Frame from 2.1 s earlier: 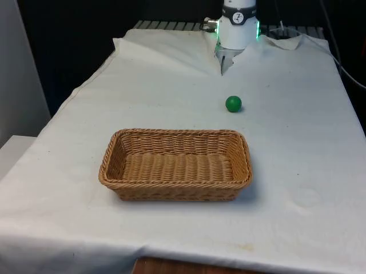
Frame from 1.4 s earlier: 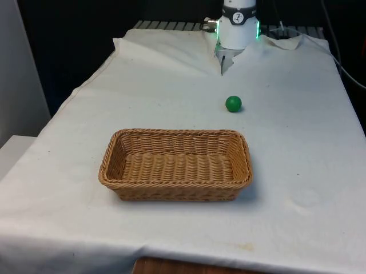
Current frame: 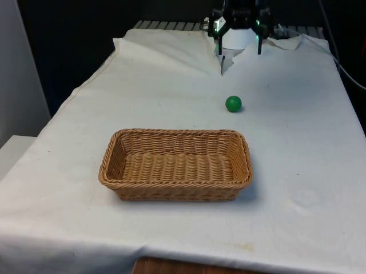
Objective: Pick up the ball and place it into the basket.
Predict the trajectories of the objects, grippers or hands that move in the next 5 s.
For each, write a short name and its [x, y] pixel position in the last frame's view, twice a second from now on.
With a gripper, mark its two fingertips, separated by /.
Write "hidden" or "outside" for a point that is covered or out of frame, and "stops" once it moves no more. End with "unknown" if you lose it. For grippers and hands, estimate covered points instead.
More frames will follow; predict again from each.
green ball: [233, 104] [233, 104] [233, 104] [233, 104] [233, 104] [233, 104] [239, 104] [242, 100] [245, 85] [241, 76] [235, 69]
black robot gripper: [220, 53]/[260, 53] [221, 67]/[258, 67] [222, 79]/[258, 79] [224, 89]/[259, 90] [225, 98]/[260, 99] [224, 102]/[259, 103] [229, 105]/[253, 106] [233, 102]/[252, 103] [235, 88]/[255, 88] [231, 80]/[252, 79] [224, 74]/[246, 72]

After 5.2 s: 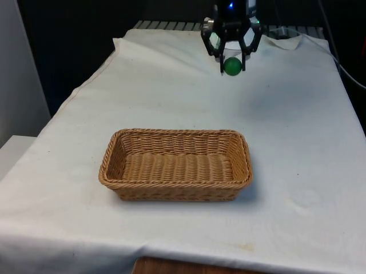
green ball: [232, 66] [221, 76] [210, 83] [209, 107] [194, 128] [196, 143] [196, 145] [196, 148] stops
black robot gripper: [222, 71]/[244, 70] [210, 81]/[233, 79] [199, 88]/[222, 87] [198, 112]/[222, 111] [182, 134]/[206, 134] [184, 147]/[208, 147] [180, 135]/[211, 134] [177, 123]/[215, 122] [174, 110]/[219, 109] [175, 95]/[220, 94] [176, 80]/[220, 78]

